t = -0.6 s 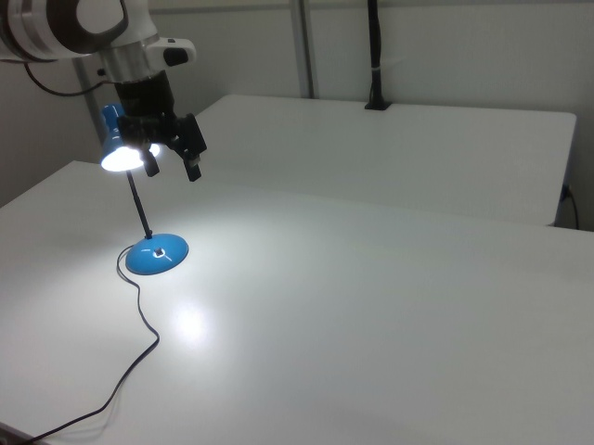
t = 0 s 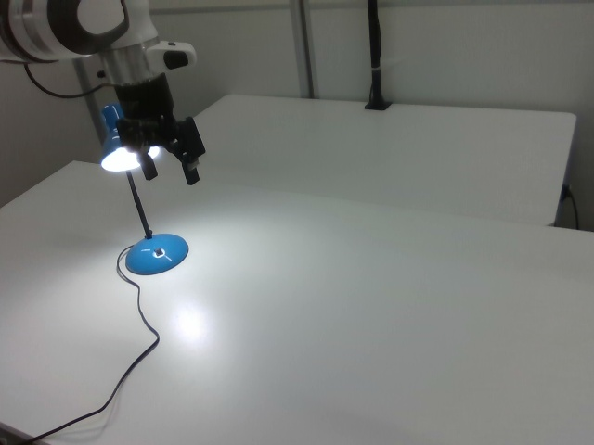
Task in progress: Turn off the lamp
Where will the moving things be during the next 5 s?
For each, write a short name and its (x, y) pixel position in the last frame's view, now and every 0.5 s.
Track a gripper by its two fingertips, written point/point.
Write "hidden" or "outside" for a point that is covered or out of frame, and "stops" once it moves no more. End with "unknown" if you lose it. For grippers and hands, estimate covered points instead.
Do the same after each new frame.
gripper: (193, 182)/(155, 179) (186, 189)/(163, 186) (176, 188)/(176, 188) (176, 201)/(176, 201) (165, 220)/(164, 220) (169, 246)/(168, 246) (167, 257)/(167, 257) (161, 253)/(161, 254) (163, 252)/(162, 252) (164, 255)/(164, 255) (170, 263)/(169, 263)

